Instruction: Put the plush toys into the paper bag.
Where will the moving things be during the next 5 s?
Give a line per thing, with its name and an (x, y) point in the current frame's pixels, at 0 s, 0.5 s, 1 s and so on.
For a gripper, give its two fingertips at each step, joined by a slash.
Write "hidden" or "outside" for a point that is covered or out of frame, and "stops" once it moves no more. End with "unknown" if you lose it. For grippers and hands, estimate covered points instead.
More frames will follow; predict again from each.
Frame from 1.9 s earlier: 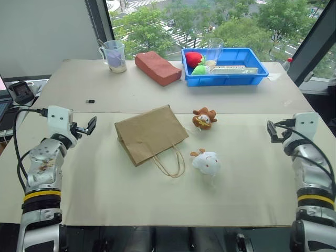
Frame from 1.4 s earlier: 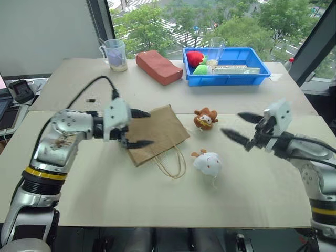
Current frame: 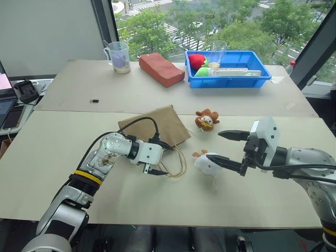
brown paper bag: (153, 135) (154, 135) (152, 133) (151, 132) (149, 133) (145, 133) (145, 128) (144, 123) (146, 123) (149, 127) (147, 129)
white plush toy: (207, 163) (207, 163) (207, 163) (207, 163) (207, 163) (206, 164) (206, 164) (206, 164) (206, 164) (208, 163) (207, 155)
left gripper: (174, 150)/(169, 173) (175, 161)/(173, 167) (173, 138)/(173, 141) (172, 122)/(172, 125) (173, 120)/(173, 122) (170, 105)/(170, 107) (164, 92)/(164, 94) (158, 79)/(158, 81) (163, 91)/(164, 93) (165, 106)/(165, 108) (164, 106)/(164, 108)
right gripper: (217, 134)/(206, 155) (217, 134)/(206, 155) (220, 137)/(209, 159) (203, 136)/(195, 153) (174, 137)/(173, 140) (161, 147)/(160, 149) (163, 141)/(162, 144) (165, 136)/(164, 139) (172, 129)/(169, 136) (214, 136)/(203, 153) (210, 154)/(203, 167)

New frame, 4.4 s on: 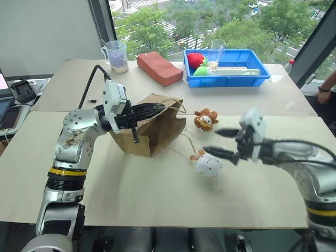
white plush toy: (208, 164) (208, 159) (199, 136) (179, 124) (162, 128) (157, 130) (155, 130) (155, 129) (154, 130) (152, 129) (151, 131)
brown plush toy: (205, 119) (205, 119) (205, 119) (205, 119) (205, 119) (205, 119) (205, 119) (203, 119) (202, 115) (194, 114) (169, 124)
left gripper: (165, 106)/(165, 108) (164, 106)/(164, 108) (164, 107)/(164, 109) (167, 107)/(167, 109) (171, 106)/(171, 108) (172, 106)/(172, 108) (171, 107)/(171, 109) (170, 107)/(170, 109) (170, 107)/(170, 109) (167, 106)/(167, 108) (170, 104)/(170, 106)
right gripper: (214, 131)/(202, 149) (212, 157)/(204, 172) (202, 140)/(197, 148) (181, 130)/(179, 135) (164, 130)/(159, 138) (176, 129)/(162, 144) (220, 112)/(204, 123) (205, 114)/(195, 123) (204, 116)/(198, 122) (199, 121)/(195, 125) (172, 130)/(169, 134)

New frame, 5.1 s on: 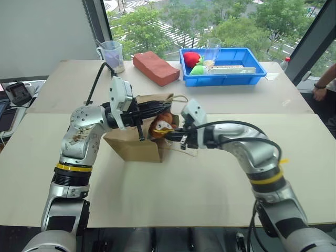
brown paper bag: (144, 130) (144, 130) (147, 128) (147, 128) (147, 127) (153, 126) (173, 123) (174, 125) (171, 125) (169, 126) (171, 127)
brown plush toy: (163, 126) (161, 125) (166, 127) (168, 128) (169, 128) (173, 123) (182, 108) (179, 113) (176, 115) (176, 115) (179, 116)
left gripper: (171, 103)/(171, 106) (174, 106)/(174, 108) (174, 106)/(174, 108) (175, 106)/(175, 108) (175, 105)/(175, 107) (179, 99)/(179, 101) (192, 77)/(193, 80) (184, 85)/(184, 88) (179, 93)/(179, 95) (166, 94)/(172, 108) (142, 106)/(153, 129)
right gripper: (166, 132)/(163, 136) (158, 129)/(154, 133) (167, 120)/(157, 132) (183, 136)/(174, 153) (186, 148)/(180, 163) (189, 138)/(188, 140) (198, 104)/(197, 106) (179, 108)/(178, 111) (168, 110)/(167, 113) (175, 107)/(168, 121) (192, 101)/(183, 126)

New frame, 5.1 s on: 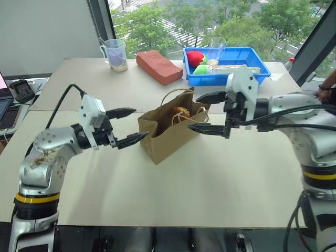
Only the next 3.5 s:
brown paper bag: (172, 128) (173, 128) (174, 129) (175, 130) (176, 129) (181, 127) (194, 133) (197, 149)
brown plush toy: (180, 117) (182, 116) (183, 117) (184, 118) (184, 118) (185, 117) hidden (212, 145)
left gripper: (136, 110)/(149, 133) (145, 120)/(156, 142) (145, 129)/(156, 151) (150, 127)/(165, 147) (154, 128)/(169, 143) (162, 133)/(164, 135) (168, 134)/(169, 135) (167, 136)/(171, 154)
right gripper: (195, 100)/(187, 127) (195, 99)/(190, 128) (192, 105)/(187, 134) (192, 108)/(188, 137) (190, 104)/(186, 134) (190, 101)/(186, 133) (230, 85)/(223, 115) (223, 93)/(218, 122)

